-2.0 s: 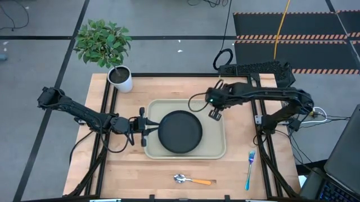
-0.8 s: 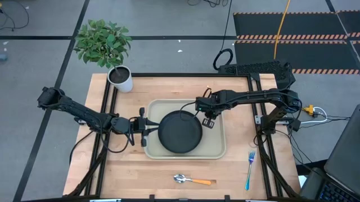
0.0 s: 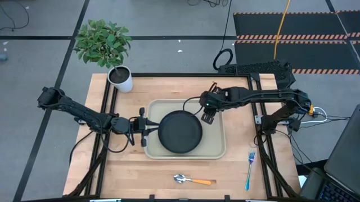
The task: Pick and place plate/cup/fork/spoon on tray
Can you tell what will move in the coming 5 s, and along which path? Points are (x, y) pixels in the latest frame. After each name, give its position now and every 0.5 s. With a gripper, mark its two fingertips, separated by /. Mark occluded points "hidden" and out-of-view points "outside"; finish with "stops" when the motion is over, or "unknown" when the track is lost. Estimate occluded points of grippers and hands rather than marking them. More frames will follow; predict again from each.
robot's left gripper: (161, 125)/(161, 128) (161, 125)/(161, 128) (161, 125)/(161, 128) (162, 119)/(162, 122) (162, 107)/(162, 111) (161, 98)/(162, 101) (158, 96)/(159, 99) (152, 90)/(153, 93) (149, 96)/(150, 99) stops
robot's right gripper: (204, 109)/(206, 105) (195, 115)/(197, 110) (189, 124)/(190, 118) (189, 121)/(190, 117) (187, 121)/(188, 115) (178, 125)/(179, 120) (175, 123)/(176, 118) (191, 126)/(192, 122) (197, 132)/(198, 127) (200, 133)/(201, 128) (205, 132)/(205, 127)

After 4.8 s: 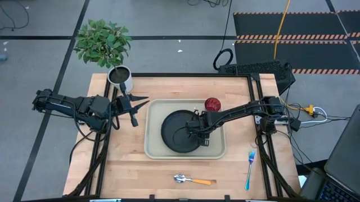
robot's left gripper: (149, 97)/(150, 100) (149, 97)/(150, 100) (149, 97)/(150, 100) (149, 97)/(150, 100) (148, 94)/(149, 97) (147, 86)/(148, 90) (148, 81)/(150, 84) stops
robot's right gripper: (202, 132)/(203, 128) (205, 133)/(206, 128) (202, 134)/(203, 129) (220, 141)/(223, 137) (237, 160)/(242, 158) (245, 171)/(250, 170) (246, 167)/(251, 166) (246, 169)/(251, 168) (249, 172)/(253, 170) (244, 170)/(246, 169) (244, 171)/(244, 171)

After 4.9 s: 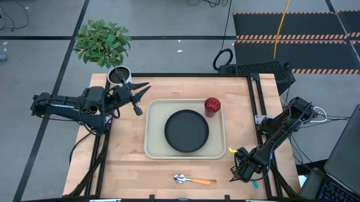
iridescent blue fork: (249, 169) (233, 169) hidden hidden hidden hidden (178, 98) (174, 102) stops
robot's left gripper: (149, 82)/(151, 85) (149, 82)/(151, 85) (149, 82)/(150, 85) (150, 85)/(152, 88) (159, 102)/(159, 105) (167, 109)/(168, 112) (157, 107)/(159, 109) (156, 102)/(158, 103) (164, 103)/(166, 105) (162, 98)/(168, 105) (164, 98)/(169, 103)
robot's right gripper: (244, 171)/(244, 170) (235, 172)/(235, 172) (207, 163)/(207, 163) (186, 136)/(186, 136) (179, 126)/(179, 126) (177, 117)/(177, 117) (175, 98)/(175, 97) (170, 101)/(170, 101) stops

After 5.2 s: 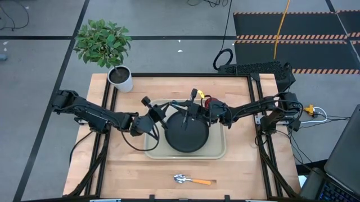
iridescent blue fork: (174, 104) (174, 105) (160, 102) (158, 108) (150, 113) (149, 117) (149, 121) (150, 125) stops
robot's left gripper: (169, 103)/(170, 103) (170, 104)/(170, 104) (163, 108)/(163, 108) (160, 123)/(160, 123) (153, 129)/(153, 129) (150, 135)/(150, 135) (150, 136)/(150, 136) (149, 138)/(150, 138) stops
robot's right gripper: (169, 103)/(169, 103) (169, 105)/(170, 103) (170, 108)/(172, 102) (183, 115)/(185, 109) (187, 114)/(189, 107) (188, 103)/(190, 97) (190, 97)/(192, 91) (190, 97)/(192, 91) (192, 97)/(194, 91) (194, 95)/(196, 90) (195, 95)/(198, 89)

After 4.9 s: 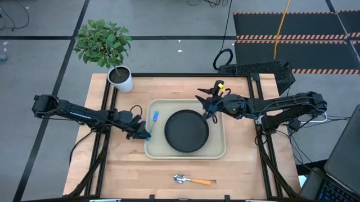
robot's left gripper: (148, 139)/(151, 137) (147, 142)/(149, 141) (149, 136)/(152, 135) (145, 134)/(149, 134) (152, 121)/(154, 125) (155, 107)/(156, 113) (157, 107)/(157, 113) (155, 115)/(154, 121) (156, 116)/(155, 121) stops
robot's right gripper: (195, 95)/(197, 89) (195, 96)/(197, 90) (191, 105)/(192, 98) (191, 105)/(192, 99) (191, 105)/(192, 99) (190, 103)/(192, 97) stops

